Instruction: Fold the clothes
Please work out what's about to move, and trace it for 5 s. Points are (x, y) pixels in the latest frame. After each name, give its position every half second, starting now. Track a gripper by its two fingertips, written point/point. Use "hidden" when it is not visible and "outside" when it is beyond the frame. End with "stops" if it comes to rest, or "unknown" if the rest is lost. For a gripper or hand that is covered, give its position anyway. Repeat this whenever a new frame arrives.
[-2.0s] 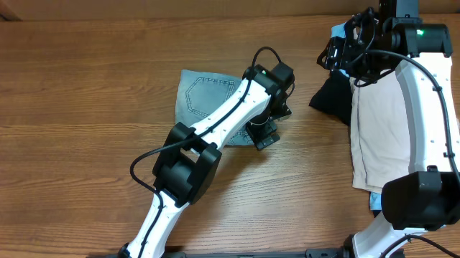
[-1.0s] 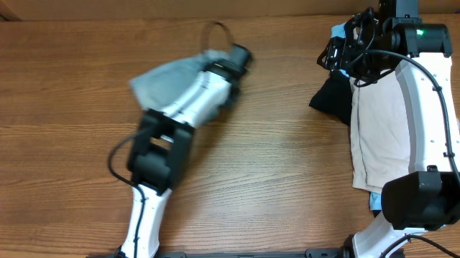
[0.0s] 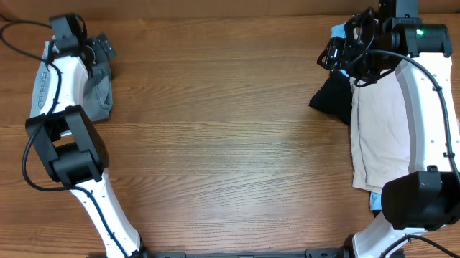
folded light blue denim shorts: (73, 82) (74, 82) (75, 82) (75, 82) (75, 82) (67, 74) (68, 70) (76, 68) (87, 69) (93, 70) (89, 68)
robot's left gripper: (76, 60)/(105, 46) (51, 69)/(89, 54) (38, 109)/(74, 93) (54, 110)/(89, 102) (61, 110)/(93, 104) (58, 97)/(90, 94) (59, 84)/(90, 87) (82, 73)/(114, 80) (89, 92)/(120, 86) (89, 108)/(120, 98) (83, 101)/(115, 98)

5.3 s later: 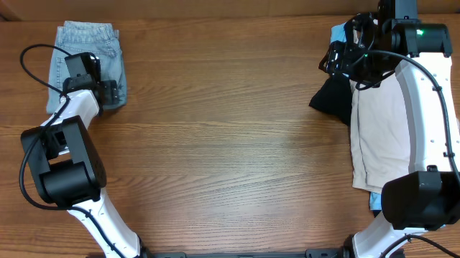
folded light blue denim shorts: (87, 67) (76, 63) (76, 69) (76, 70) (77, 68) (78, 62) stops
robot's left gripper: (77, 97)/(108, 96) (59, 91)/(93, 89) (61, 105)/(96, 99) (49, 105)/(80, 90) (61, 111)/(89, 98) (60, 101)/(91, 91) (53, 106)/(85, 93) (16, 72)/(58, 57) stops
robot's right gripper: (319, 68)/(348, 77) (319, 68)/(348, 77) (319, 70)/(348, 79) (319, 71)/(348, 80) (319, 70)/(348, 79) (319, 70)/(348, 78) (319, 60)/(353, 70) (336, 53)/(375, 62) (366, 81)/(415, 84) (367, 83)/(417, 85) (361, 67)/(409, 65)

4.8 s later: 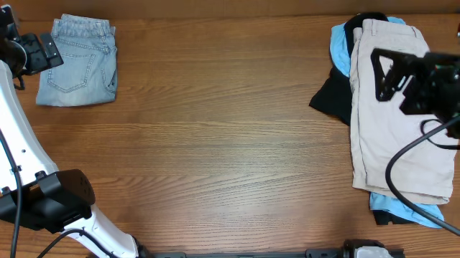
robot's left gripper: (14, 71)/(57, 56) (14, 71)/(57, 56) (14, 71)/(57, 56) (14, 71)/(57, 56) (14, 71)/(57, 56) (14, 71)/(57, 56) (39, 72)/(81, 60) (96, 118)/(142, 118) (116, 118)/(159, 123) (135, 144)/(173, 152) (137, 149)/(174, 156)
robot's right gripper: (370, 53)/(421, 54) (339, 113)/(382, 106) (322, 144)/(358, 135) (318, 150)/(353, 142) stops

